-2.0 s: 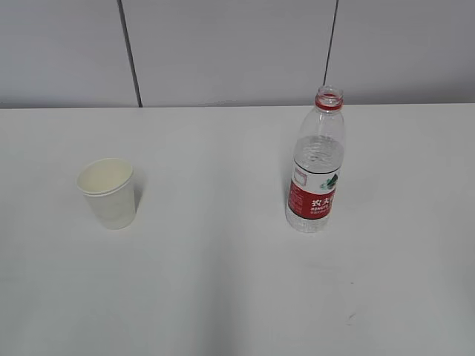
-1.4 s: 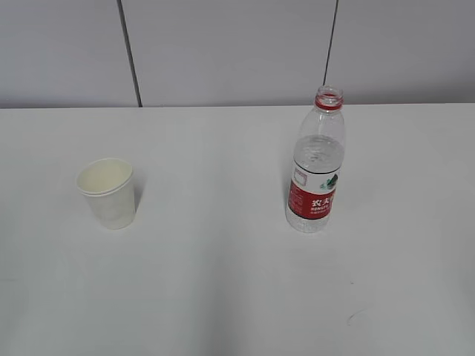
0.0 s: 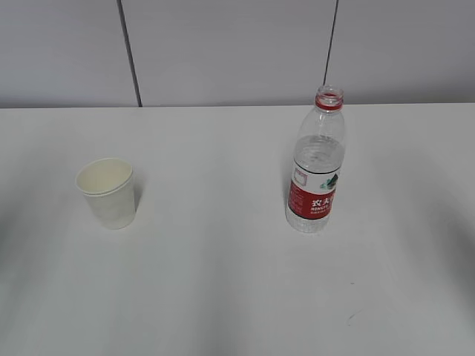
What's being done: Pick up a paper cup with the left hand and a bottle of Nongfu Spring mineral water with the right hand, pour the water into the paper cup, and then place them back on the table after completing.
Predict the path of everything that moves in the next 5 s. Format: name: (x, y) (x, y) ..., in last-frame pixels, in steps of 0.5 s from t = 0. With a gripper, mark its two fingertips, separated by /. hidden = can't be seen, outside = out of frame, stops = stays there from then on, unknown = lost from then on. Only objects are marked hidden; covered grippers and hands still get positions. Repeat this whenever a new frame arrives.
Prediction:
robot's left gripper: outside outside outside outside (37, 245)/(53, 248) (46, 252)/(62, 257) (60, 212)/(97, 223) (90, 202)/(122, 213) (106, 192)/(135, 201) (110, 199)/(136, 206) (112, 202)/(134, 208)
robot's right gripper: outside outside outside (454, 70)/outside (453, 58)/outside (453, 52)/outside (454, 41)/outside (455, 34)/outside stops

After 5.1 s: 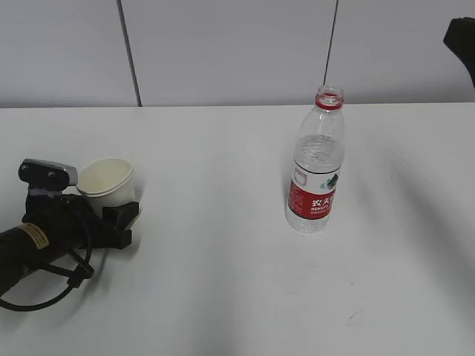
clear water bottle with red label: (316, 163) (316, 163) (316, 163) (316, 163) (316, 163) (316, 163) (316, 163) (317, 163) (313, 158) (298, 149) (295, 147)
robot's left gripper: (112, 202)/(133, 208) (119, 205)/(139, 212) stops
robot's right gripper: (456, 31)/outside (451, 36)/outside (413, 84)/(458, 76) (368, 135)/(407, 121) (342, 158)/(376, 146) (340, 165)/(373, 155) (336, 174)/(371, 162) (323, 182)/(356, 169) (302, 180)/(331, 169) (282, 173)/(309, 161) (278, 179)/(306, 168)

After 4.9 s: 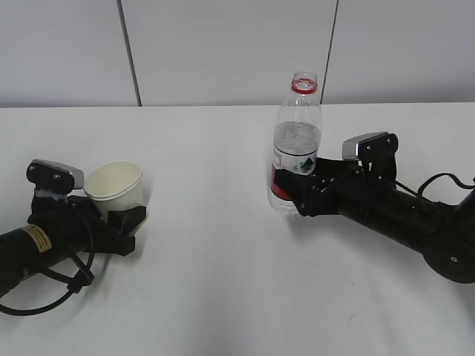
white paper cup: (117, 196) (117, 196) (117, 196) (117, 196) (125, 201) (135, 203) (158, 195) (175, 190) (187, 190) (197, 190) (201, 190)
clear water bottle with red label: (295, 147) (294, 146) (286, 145) (286, 143) (287, 142) (287, 142) (287, 140) (286, 139) (285, 138) (283, 137) (278, 136)
robot's left gripper: (121, 206)/(140, 212) (121, 206)/(140, 212) (121, 206)/(141, 213) (121, 206)/(141, 213) (131, 211)/(149, 219) (137, 213)/(154, 223) (165, 205)/(182, 216) (189, 193)/(205, 204) (202, 194)/(217, 206) (205, 199)/(219, 212) (209, 199)/(222, 212)
robot's right gripper: (278, 178)/(306, 166) (275, 176)/(303, 164) (264, 173)/(291, 160) (267, 170)/(289, 160) (270, 168)/(290, 160) (270, 168)/(289, 160) (272, 169)/(289, 159) (279, 166)/(297, 155) (281, 168)/(296, 153) (280, 160)/(294, 144) (280, 158)/(291, 140)

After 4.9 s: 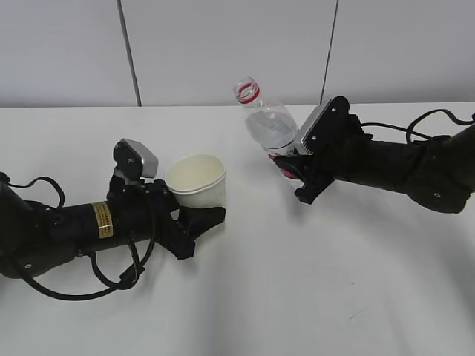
white paper cup: (198, 191) (217, 185) (216, 184) stops
clear water bottle with red label: (278, 136) (278, 138) (278, 136) (279, 133) (279, 131) (280, 129) (281, 117) (283, 113) (283, 110) (284, 107) (284, 105)
robot's left gripper: (206, 200)/(220, 213) (223, 193)/(237, 207) (220, 194)/(234, 208) (220, 191)/(234, 204) stops
robot's right gripper: (279, 159)/(291, 141) (282, 161)/(291, 141) (284, 152)/(292, 131) (289, 142)/(296, 119) (291, 144)/(296, 121) (294, 139)/(298, 116) (297, 124)/(300, 100) (299, 119)/(301, 95) (299, 115)/(300, 91) (299, 110)/(299, 86) (300, 106)/(299, 81)

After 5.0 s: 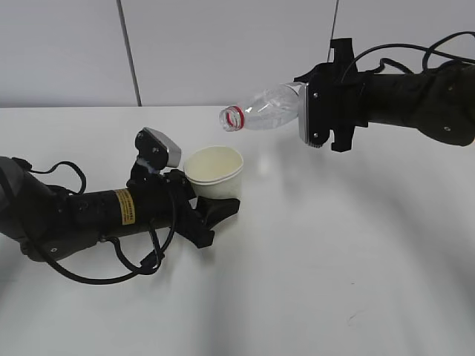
clear water bottle with red label: (284, 105) (285, 105) (286, 106) (286, 106) (286, 107) (286, 107) (286, 107) (286, 104) (286, 100) (284, 98) (282, 95)

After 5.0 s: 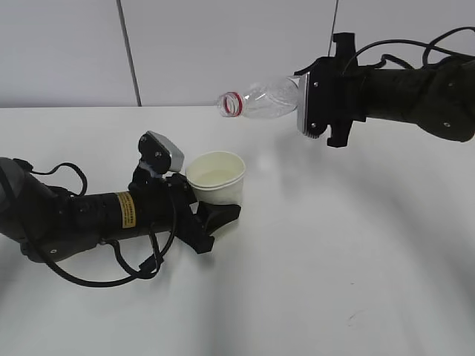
white paper cup: (216, 188) (215, 186) (214, 185) (212, 182) (191, 172) (161, 158) (137, 147) (130, 144) (131, 149) stops
clear water bottle with red label: (282, 96) (283, 83) (291, 75) (305, 71) (316, 74) (315, 80) (313, 85) (313, 86) (313, 86) (313, 90) (310, 113)
robot's left gripper: (221, 196)/(235, 210) (220, 195)/(234, 209) (219, 194)/(234, 207) (217, 190)/(232, 202) (199, 182)/(215, 193) (164, 168)/(180, 177) (137, 155)/(155, 162) (133, 154)/(151, 160) (133, 162)/(152, 167) stops
robot's right gripper: (298, 101)/(300, 77) (296, 102)/(304, 79) (294, 101)/(308, 84) (301, 98)/(318, 86) (309, 102)/(326, 93) (301, 106)/(317, 99) (299, 113)/(315, 106) (299, 113)/(315, 106) (299, 113)/(315, 106) (299, 114)/(314, 107) (294, 138)/(309, 132)

